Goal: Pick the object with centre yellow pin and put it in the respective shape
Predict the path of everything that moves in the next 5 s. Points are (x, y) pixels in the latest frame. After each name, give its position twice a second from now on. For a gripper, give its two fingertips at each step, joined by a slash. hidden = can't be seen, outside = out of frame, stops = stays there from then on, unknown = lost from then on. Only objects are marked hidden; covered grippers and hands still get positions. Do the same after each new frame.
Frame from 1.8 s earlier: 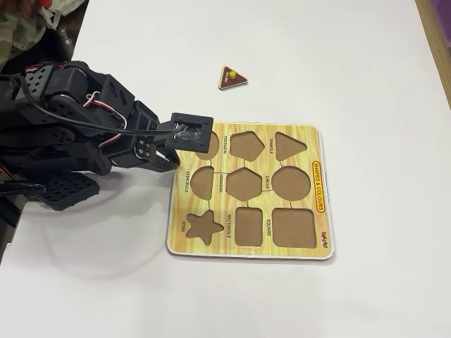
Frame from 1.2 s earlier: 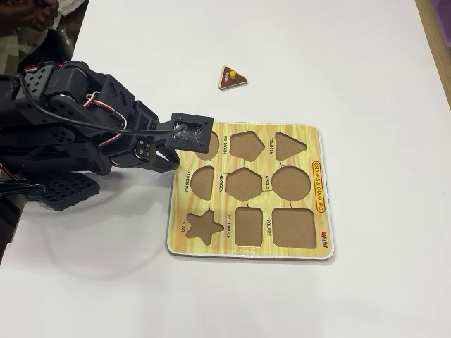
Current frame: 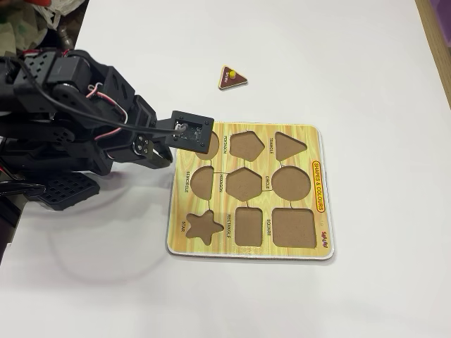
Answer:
gripper: (169, 164)/(169, 164) (181, 149)/(181, 149) (211, 138)/(211, 138) (221, 96)/(221, 96) (231, 68)/(231, 68) (238, 55)/(238, 55) (233, 60)/(234, 67) (235, 57)/(237, 65) (236, 57)/(237, 65) (233, 61)/(234, 69) (230, 69)/(231, 77)

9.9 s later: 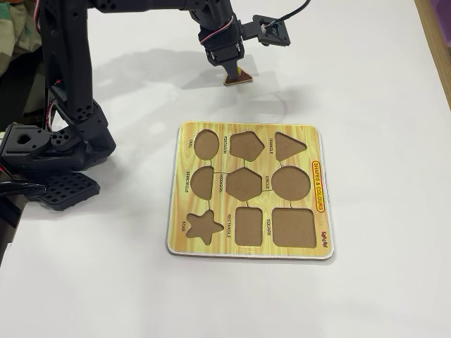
brown triangle piece with yellow pin: (237, 75) (237, 75) (237, 75) (237, 75) (237, 75) (237, 75) (237, 75) (237, 75) (234, 80) (239, 88) (256, 106)
gripper: (232, 78)/(233, 86) (232, 78)/(233, 86) (233, 78)/(234, 86) (238, 76)/(239, 85) (232, 84)/(233, 92) (225, 85)/(226, 93) (232, 79)/(234, 87) (228, 84)/(229, 92) (228, 83)/(229, 87) (235, 88)/(235, 92) (261, 102)/(262, 106)

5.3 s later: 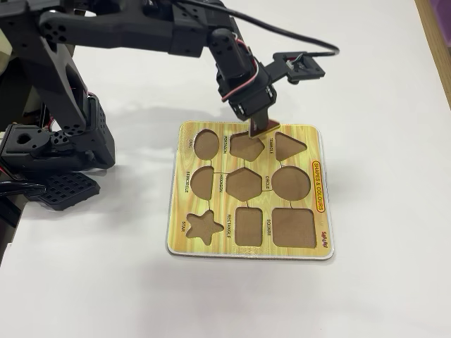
brown triangle piece with yellow pin: (262, 125) (265, 138) (272, 136) (274, 139) (286, 140) (290, 143) stops
gripper: (258, 123)/(261, 127) (259, 136)/(261, 139) (272, 130)/(275, 134) (269, 137)/(272, 141) (281, 137)/(284, 140) (286, 140)/(288, 144) (283, 144)/(285, 148) (286, 138)/(288, 141) (285, 137)/(287, 141) (281, 136)/(283, 140) (271, 137)/(273, 140)

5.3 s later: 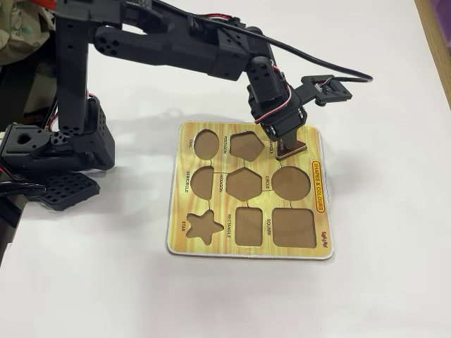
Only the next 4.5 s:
gripper: (270, 136)/(273, 140) (267, 131)/(275, 140) (278, 114)/(286, 123) (280, 110)/(287, 120) (246, 139)/(247, 153) (220, 154)/(219, 168) (203, 165)/(198, 179) (193, 169)/(189, 182) (179, 172)/(175, 184) (179, 172)/(175, 184)

